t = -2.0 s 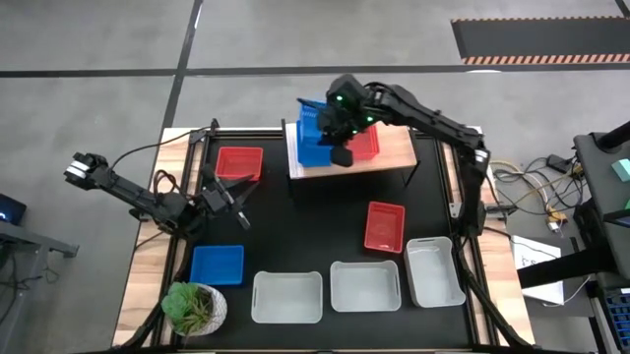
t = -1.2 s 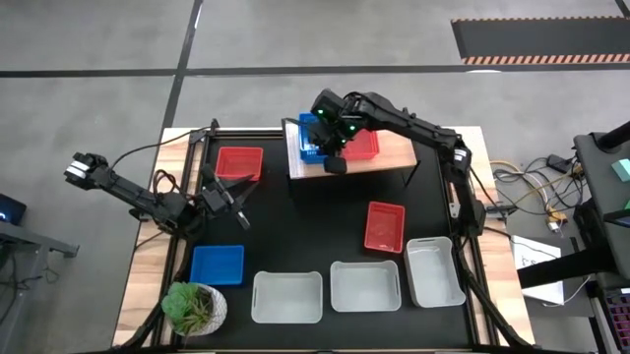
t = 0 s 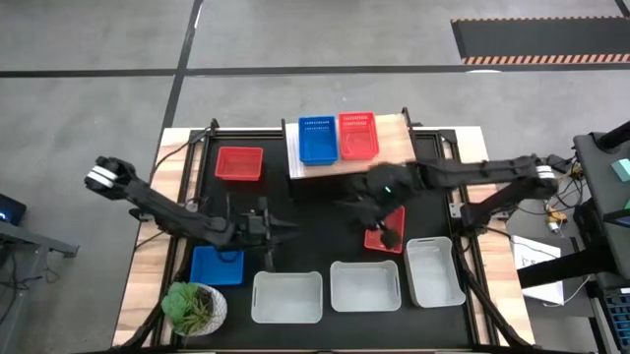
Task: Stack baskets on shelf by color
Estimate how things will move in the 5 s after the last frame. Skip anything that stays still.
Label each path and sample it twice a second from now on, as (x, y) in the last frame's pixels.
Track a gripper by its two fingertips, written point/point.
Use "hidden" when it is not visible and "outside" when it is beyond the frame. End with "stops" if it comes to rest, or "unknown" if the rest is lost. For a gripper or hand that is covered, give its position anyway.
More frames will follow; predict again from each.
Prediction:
white plastic basket: (365, 286) (365, 286) (365, 286) (365, 286) (365, 286) (365, 286) (365, 286) (363, 286) (361, 286) (365, 277) (371, 237)
left gripper: (298, 226)/(297, 234) (269, 237)/(263, 246) (239, 248)/(229, 258) (240, 252)/(228, 259) (248, 248)/(236, 257) (269, 250)/(257, 258) (273, 252)/(262, 261) (274, 252)/(264, 261) (276, 252)/(266, 261) (277, 252)/(268, 262) (286, 236)/(282, 247)
right gripper: (342, 184)/(337, 203) (357, 199)/(353, 219) (372, 213)/(370, 236) (374, 214)/(371, 236) (378, 214)/(372, 235) (381, 230)/(371, 248) (396, 260)/(385, 272) (393, 271)/(385, 280) (390, 282)/(385, 288) (390, 288)/(387, 292) (388, 264)/(385, 267)

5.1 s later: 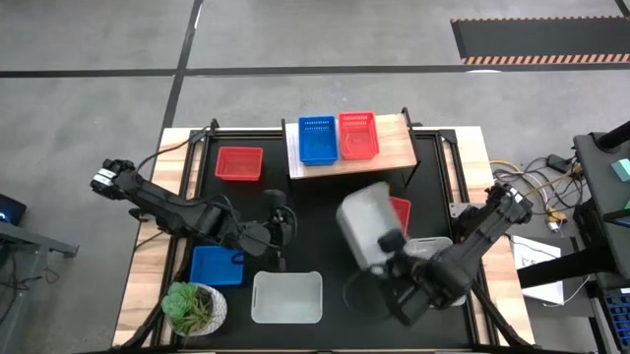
red plastic basket: (358, 136) (358, 136) (358, 136) (358, 136) (354, 137) (350, 137) stops
white plastic basket: (372, 228) (380, 139) (402, 101) (405, 120) (396, 130) (392, 131) stops
left gripper: (288, 232)/(285, 243) (290, 222)/(288, 234) (289, 212)/(286, 225) (289, 212)/(286, 225) (289, 212)/(286, 225) (289, 212)/(286, 225) (289, 212)/(286, 225) (285, 219)/(282, 232) (282, 226)/(278, 238) (259, 254)/(248, 263) (245, 265)/(233, 269)
right gripper: (388, 259)/(384, 262) (376, 171)/(372, 173) (397, 128)/(395, 132) (400, 139)/(398, 143) (394, 150)/(392, 154) (390, 151)/(388, 157) (387, 152)/(385, 159) (383, 155)/(382, 165) (380, 157)/(379, 171) (365, 180)/(363, 199) (368, 183)/(366, 202)

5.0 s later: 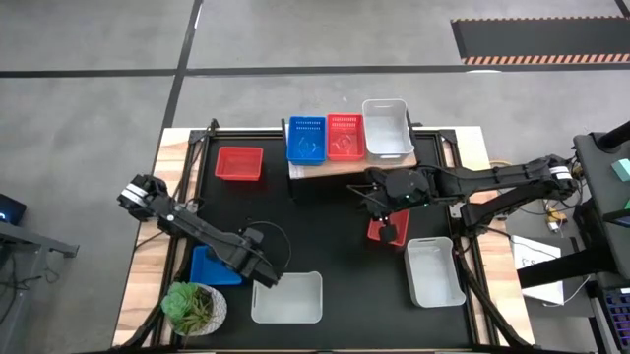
blue plastic basket: (217, 265) (222, 258) (226, 251) (236, 236) (266, 189) (293, 148) (308, 131) stops
left gripper: (245, 265)/(233, 269) (244, 263)/(235, 267) (244, 261)/(238, 265) (247, 251)/(244, 254) (269, 209)/(265, 211) (290, 172)/(286, 172) (307, 152)/(303, 152) stops
right gripper: (368, 183)/(366, 202) (370, 185)/(368, 204) (371, 186)/(369, 206) (372, 188)/(370, 208) (373, 189)/(371, 209) (376, 191)/(373, 210) (383, 196)/(380, 214) stops

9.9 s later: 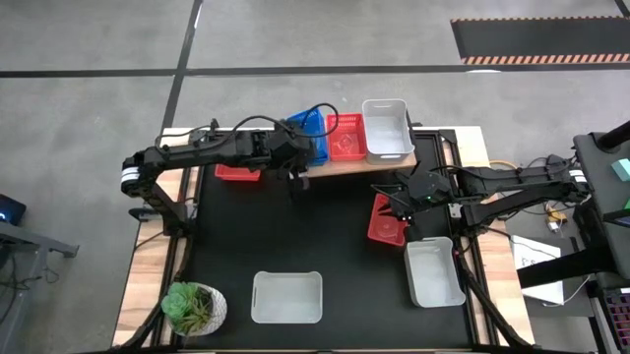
left gripper: (304, 154)/(300, 154) (306, 154)/(302, 154) (309, 155)/(304, 155) (313, 155)/(305, 156) (314, 151)/(301, 154) (311, 152)/(299, 156) (309, 152)/(297, 157) (305, 175)/(298, 182) (300, 197)/(298, 207) (295, 200)/(294, 212) (292, 200)/(291, 212)
right gripper: (383, 194)/(379, 212) (383, 194)/(379, 212) (383, 194)/(379, 212) (383, 194)/(379, 212) (383, 194)/(379, 212) (383, 194)/(379, 212) (383, 194)/(379, 212) (384, 203)/(379, 221) (385, 213)/(380, 230) (385, 223)/(380, 239) (382, 231)/(378, 241)

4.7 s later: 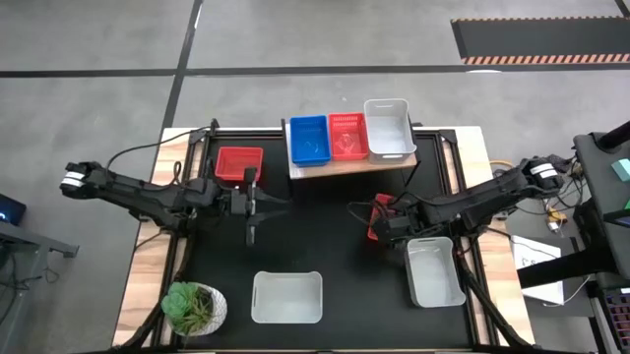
red plastic basket: (389, 220) (383, 219) (363, 218) (349, 175) (348, 127) (348, 129) stops
left gripper: (292, 200)/(291, 212) (292, 200)/(291, 212) (292, 202)/(291, 214) (292, 202)/(291, 214) (292, 202)/(291, 213) (292, 202)/(291, 213) (292, 202)/(291, 213) (292, 201)/(291, 212) (296, 197)/(295, 207) (299, 218)/(296, 227) (297, 250)/(290, 259)
right gripper: (385, 227)/(380, 242) (380, 234)/(377, 240) (365, 237)/(364, 241) (353, 196)/(352, 200) (347, 148)/(346, 152) (346, 147)/(345, 150) (346, 148)/(345, 154) (350, 145)/(349, 156) (344, 142)/(346, 156) (346, 156)/(343, 170) (360, 206)/(358, 224)

